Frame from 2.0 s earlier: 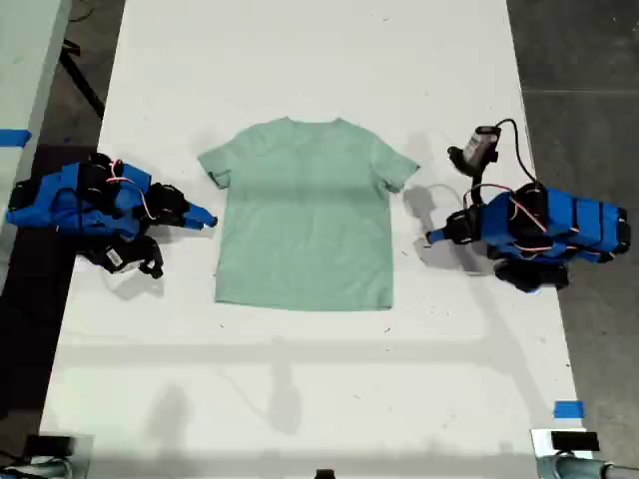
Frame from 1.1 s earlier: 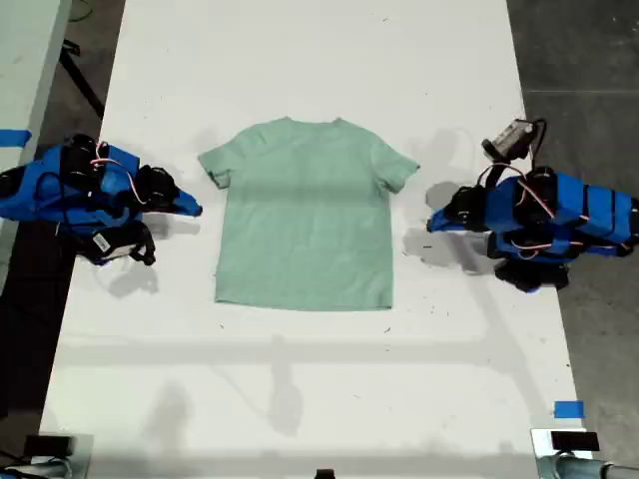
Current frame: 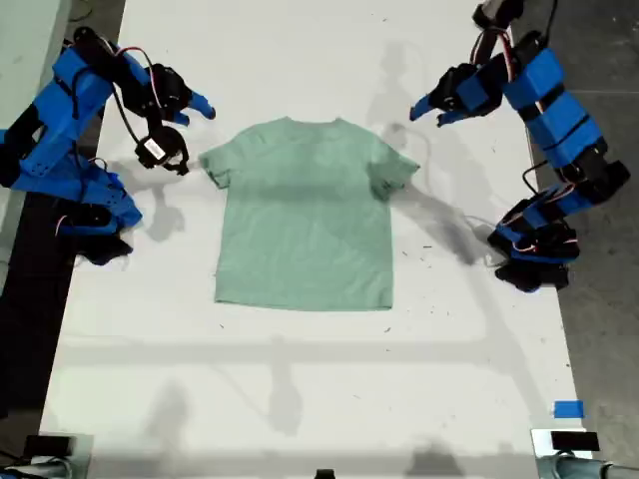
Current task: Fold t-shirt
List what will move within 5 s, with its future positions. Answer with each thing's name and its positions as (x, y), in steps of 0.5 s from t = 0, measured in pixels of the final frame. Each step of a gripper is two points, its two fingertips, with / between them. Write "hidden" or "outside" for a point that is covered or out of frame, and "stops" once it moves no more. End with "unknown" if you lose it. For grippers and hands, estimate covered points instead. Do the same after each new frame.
mint green t-shirt: (307, 213) (307, 213) (311, 212) (323, 209) (321, 208) (318, 208) (318, 208) (318, 208) (316, 206) (308, 204) (307, 203)
robot's left gripper: (192, 123)/(209, 119) (197, 120)/(218, 116) (202, 126)/(223, 122) (201, 126)/(222, 122) (201, 126)/(222, 123) (201, 127)/(222, 123) (202, 127)/(223, 123) (218, 141)/(240, 139) (226, 157)/(247, 156) (225, 149)/(226, 149) (239, 125)/(240, 125)
robot's right gripper: (439, 121)/(422, 115) (438, 139)/(412, 135) (420, 166)/(398, 166) (421, 161)/(420, 161) (384, 131)/(382, 130) (356, 169)/(352, 168) (373, 131)/(350, 125) (402, 145)/(382, 142) (421, 155)/(404, 151) (432, 163)/(417, 158) (435, 167)/(421, 162)

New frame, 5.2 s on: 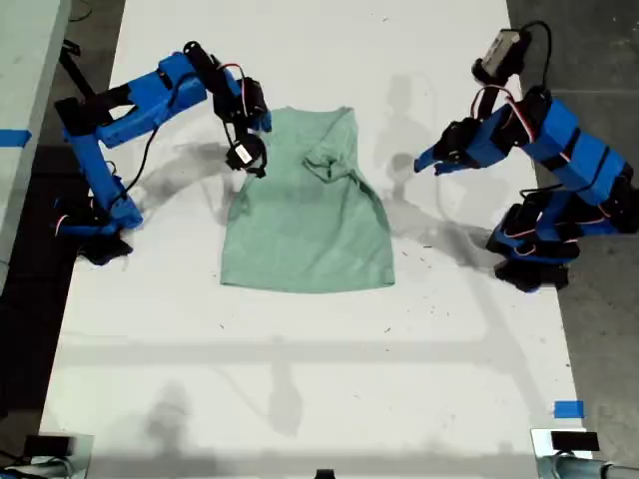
robot's left gripper: (267, 127)/(268, 127) (293, 123)/(314, 123) (254, 123)/(275, 127) (225, 201)/(242, 208) (223, 211)/(240, 218) (221, 209)/(238, 216) (217, 209)/(233, 215) (213, 210)/(229, 216) (219, 243)/(235, 246) (226, 266)/(244, 268) (228, 267)/(232, 267)
robot's right gripper: (436, 170)/(423, 166) (443, 183)/(431, 178) (428, 197)/(416, 194) (410, 236)/(386, 237) (400, 254)/(379, 257) (395, 253)/(394, 253) (353, 251)/(352, 251) (341, 260)/(316, 265) (350, 238)/(328, 241) stops

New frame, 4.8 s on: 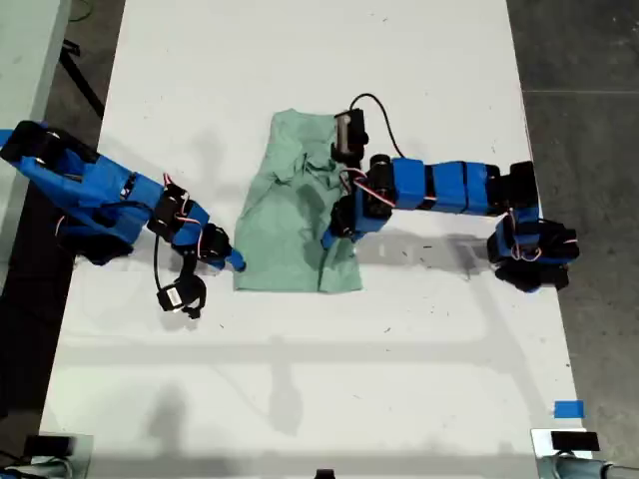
robot's left gripper: (227, 268)/(242, 270) (231, 267)/(232, 267) (215, 250)/(231, 251) (222, 256)/(241, 257) (224, 264)/(225, 264) (238, 256)/(239, 257) (300, 271)/(302, 272) (274, 224)/(298, 232) (206, 248)/(211, 249) (234, 273)/(257, 279) (257, 285)/(279, 294)
robot's right gripper: (351, 238)/(331, 241) (354, 239)/(334, 243) (356, 240)/(338, 243) (356, 240)/(338, 244) (364, 237)/(346, 240) (379, 234)/(361, 237) (392, 231)/(374, 232) (392, 231)/(374, 232) (415, 239)/(406, 238) (383, 254)/(354, 257) (360, 268)/(332, 272)

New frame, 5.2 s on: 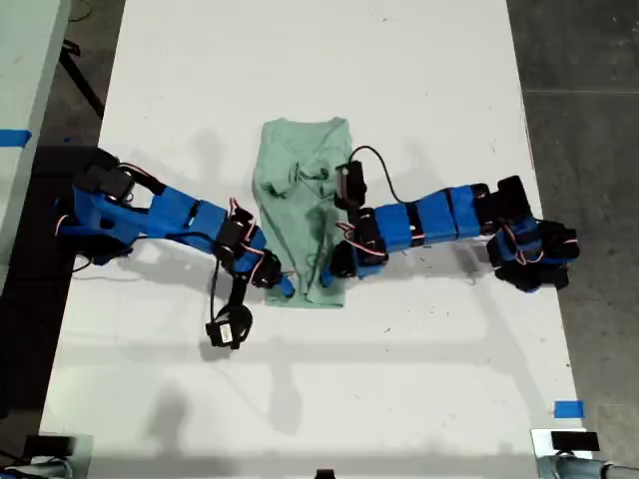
mint green t-shirt: (306, 212) (304, 211) (301, 213) (298, 218) (302, 192) stops
robot's left gripper: (264, 287)/(286, 296) (279, 289)/(284, 291) (272, 297)/(274, 298) (269, 285)/(271, 286) (278, 191)/(280, 192) (270, 157)/(298, 162) (225, 136)/(236, 135) (198, 195)/(198, 195) (205, 217)/(205, 217) stops
robot's right gripper: (359, 275)/(332, 278) (343, 284)/(336, 285) (339, 289)/(338, 289) (328, 269)/(327, 269) (332, 190)/(331, 190) (351, 159)/(322, 155) (412, 139)/(385, 130) (439, 215)/(438, 215) (431, 234)/(430, 234) (351, 215)/(351, 215) (310, 224)/(310, 224)

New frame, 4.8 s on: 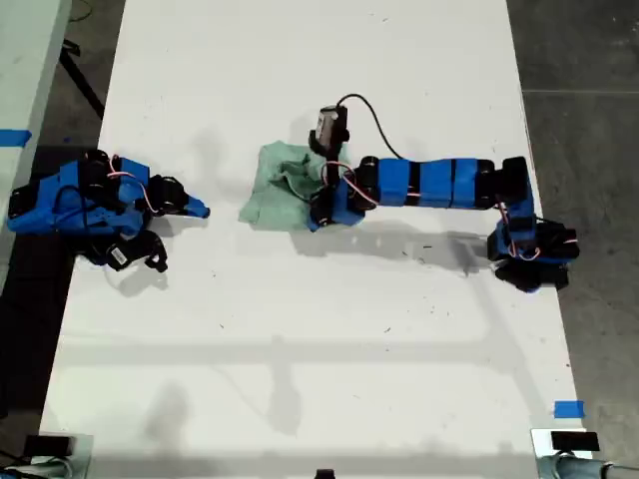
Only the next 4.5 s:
mint green t-shirt: (303, 188) (303, 188) (304, 180) (309, 162) (310, 157) stops
robot's right gripper: (313, 224)/(313, 224) (313, 218)/(313, 218) (320, 177)/(320, 177) (320, 125)/(320, 125) (367, 93)/(367, 93) (416, 183)/(415, 183) (338, 158)/(338, 158) (299, 141)/(299, 141) (314, 126)/(313, 126) (331, 148)/(331, 148)

